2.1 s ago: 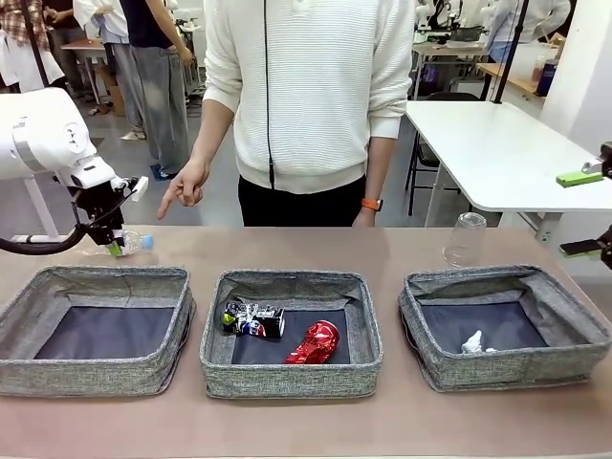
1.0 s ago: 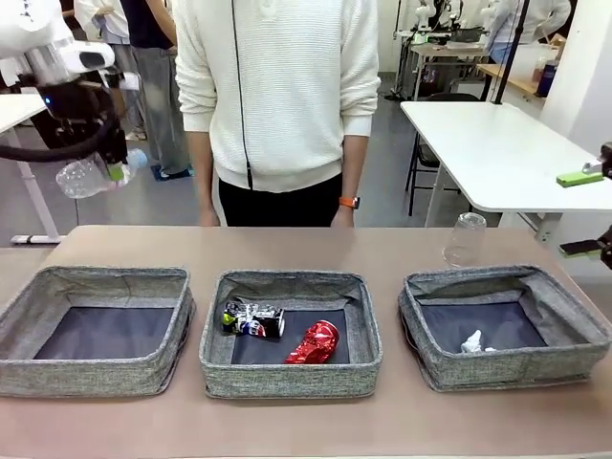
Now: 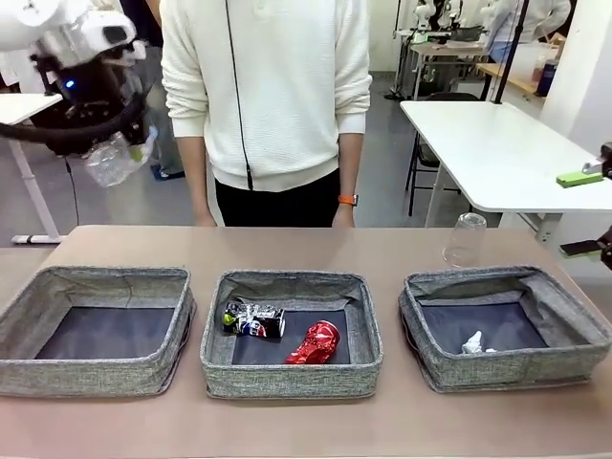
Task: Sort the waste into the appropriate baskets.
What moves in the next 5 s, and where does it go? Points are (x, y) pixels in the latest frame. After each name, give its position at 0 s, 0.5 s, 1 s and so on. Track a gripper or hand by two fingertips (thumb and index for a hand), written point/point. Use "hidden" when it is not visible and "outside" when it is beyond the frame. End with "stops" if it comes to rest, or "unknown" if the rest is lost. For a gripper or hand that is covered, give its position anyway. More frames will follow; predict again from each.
clear plastic bottle with blue cap: (119, 156) (203, 94) (244, 100) (254, 103) (267, 90) (284, 72) stops
hand on the left: (212, 240)/(206, 251) (221, 240)/(212, 251) (237, 239)/(228, 251) (245, 239)/(237, 251) (250, 240)/(241, 251) (250, 240)/(242, 251) (250, 239)/(241, 251) (252, 236)/(243, 248) (241, 220)/(233, 234) (207, 205)/(186, 219) (183, 212)/(139, 224)
hand on the right: (334, 232)/(340, 246) (338, 233)/(344, 247) (351, 233)/(358, 247) (359, 234)/(366, 248) stops
robot's left gripper: (141, 160)/(130, 160) (219, 105)/(204, 107) (267, 116)/(252, 117) (269, 118)/(253, 119) (282, 101)/(267, 104) (296, 87)/(280, 90) stops

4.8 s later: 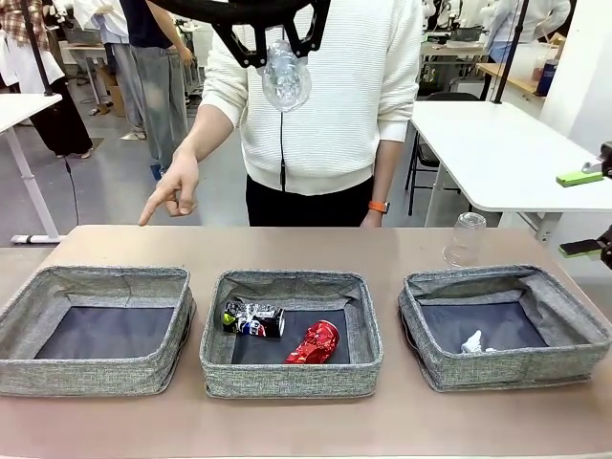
clear plastic bottle with blue cap: (285, 77) (285, 77) (172, 168) (53, 261) (28, 271) (58, 282) (126, 329) (135, 320) (132, 321) stops
hand on the left: (185, 212)/(141, 225) (182, 210)/(136, 223) (181, 211)/(136, 224) (182, 212)/(137, 225) (182, 213)/(139, 226) (182, 212)/(139, 224) (185, 213)/(142, 227) (205, 223)/(183, 237) (228, 237)/(219, 249) (220, 240)/(213, 251) (214, 240)/(207, 251)
hand on the right: (361, 235)/(367, 249) (360, 235)/(366, 249) (360, 235)/(366, 249) (359, 235)/(366, 249) (359, 235)/(365, 249) (358, 235)/(364, 249) (358, 235)/(364, 249) (346, 235)/(352, 248) (334, 234)/(341, 248) stops
robot's left gripper: (297, 89)/(281, 92) (297, 89)/(281, 92) (230, 146)/(216, 148) (71, 268)/(55, 273) (50, 271)/(34, 276) (85, 258)/(22, 279) (86, 238)/(29, 260) (104, 222)/(46, 250) (101, 124)/(87, 183) outside/(3, 186) outside

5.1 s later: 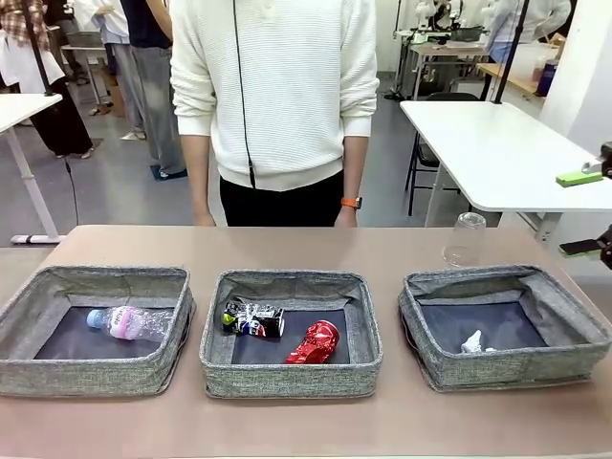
hand on the left: (213, 240)/(206, 251) (236, 242)/(228, 253) (239, 238)/(230, 251) (235, 235)/(226, 249) (235, 234)/(225, 247) stops
hand on the right: (336, 234)/(342, 248) (348, 234)/(355, 248) (357, 229)/(362, 242) (379, 208)/(377, 220) (389, 201)/(400, 214) (398, 195)/(423, 208) (408, 188)/(447, 202) (407, 188)/(443, 203) stops
robot's right gripper: (565, 248)/(558, 183) (565, 248)/(558, 183) (565, 248)/(558, 183) (565, 248)/(558, 183) (565, 248)/(558, 183) (565, 248)/(558, 183) (546, 233)/(536, 181) (499, 222)/(487, 208) (515, 210)/(508, 208) (534, 173)/(532, 177) (516, 185)/(516, 196)

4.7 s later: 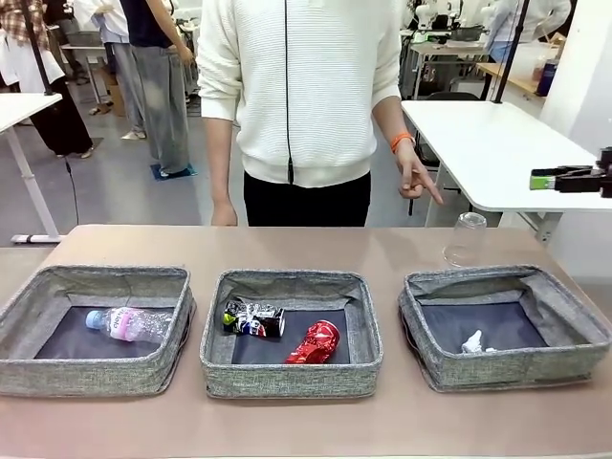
clear plastic cup: (465, 240) (465, 240) (465, 240) (462, 240) (461, 238) (465, 230) (468, 222) (490, 171) (494, 150) (485, 159) (475, 167)
hand on the left: (235, 229)/(227, 243) (235, 230)/(227, 244) (234, 230)/(226, 245) (233, 230)/(225, 244) (233, 230)/(225, 244) (233, 230)/(224, 244) (232, 230)/(224, 245) (230, 232)/(221, 246) (222, 235)/(214, 248) (212, 237)/(204, 250) (202, 239)/(194, 251)
hand on the right: (405, 188)/(442, 204) (405, 190)/(441, 205) (404, 191)/(440, 206) (403, 191)/(438, 207) (401, 191)/(437, 207) (401, 192)/(437, 207) (401, 192)/(436, 207) (380, 214)/(394, 223) (363, 226)/(367, 234) (352, 229)/(358, 240) (341, 232)/(348, 246)
robot's right gripper: (530, 174)/(530, 179) (505, 195)/(508, 212) (485, 215)/(489, 233) (459, 226)/(465, 245) (454, 234)/(456, 240) (459, 235)/(459, 235) (463, 228)/(463, 228) (490, 166)/(490, 166) (477, 158)/(477, 157) (468, 178)/(468, 178) (464, 166)/(464, 166)

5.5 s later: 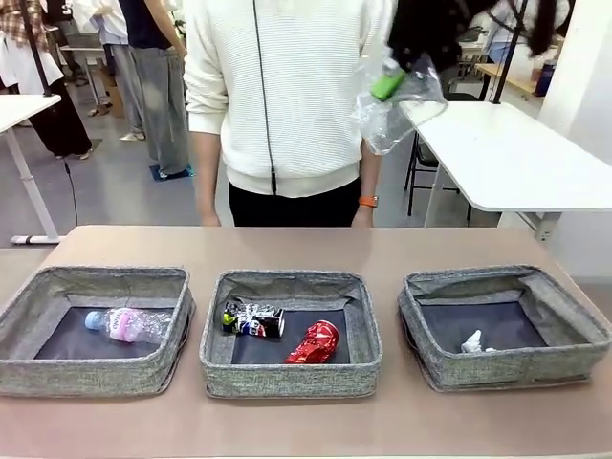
clear plastic cup: (396, 103) (404, 128) (297, 112) (285, 115) (273, 119) (269, 120) (269, 120) (269, 120) (269, 120) (259, 131) (210, 183)
hand on the left: (219, 239)/(210, 251) (243, 235)/(234, 249) (245, 235)/(236, 249) (246, 236)/(238, 249) (248, 236)/(239, 249) (249, 234)/(240, 246) (249, 227)/(239, 237) (221, 228)/(198, 240) (183, 232)/(144, 250) stops
hand on the right: (353, 233)/(360, 247) (369, 236)/(376, 250) (368, 236)/(375, 250) (367, 236)/(374, 250) stops
robot's right gripper: (375, 103)/(375, 102) (378, 138)/(377, 138) (282, 114)/(281, 114) (265, 118)/(264, 118) (259, 124)/(258, 123) (259, 127)/(258, 127) (259, 127)/(258, 127) (259, 127)/(258, 127) (259, 127)/(258, 127) (259, 127)/(258, 127) (220, 169)/(219, 169)

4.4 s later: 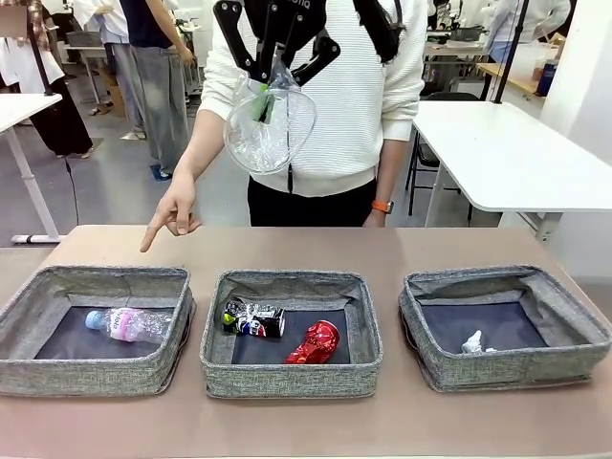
clear plastic cup: (269, 120) (220, 173) (171, 225) (122, 277) (113, 295) (95, 315) (78, 335) (71, 343) stops
hand on the left: (182, 232)/(142, 251) (181, 230)/(142, 249) (180, 229)/(141, 248) (180, 227)/(141, 247) (177, 229)/(139, 248) (202, 222)/(175, 236) (227, 215)/(210, 225) (233, 219)/(221, 228) (226, 231)/(216, 241) (222, 240)/(213, 251) (234, 238)/(225, 251)
hand on the right: (364, 235)/(371, 249) (363, 235)/(370, 249) (362, 235)/(368, 249) (361, 235)/(367, 249) (359, 235)/(365, 249) (351, 235)/(358, 249) (343, 235)/(350, 249) (339, 235)/(346, 248) (338, 234)/(345, 247) (338, 234)/(345, 247) (347, 234)/(353, 248)
robot's right gripper: (259, 127)/(258, 127) (240, 148)/(239, 148) (131, 277)/(130, 277) (118, 277)/(117, 277) (122, 278)/(86, 291) (128, 264)/(90, 277) (130, 252)/(80, 258) (259, 237)/(225, 218) (291, 237)/(266, 214) (371, 183)/(366, 140) (596, 253)/outside

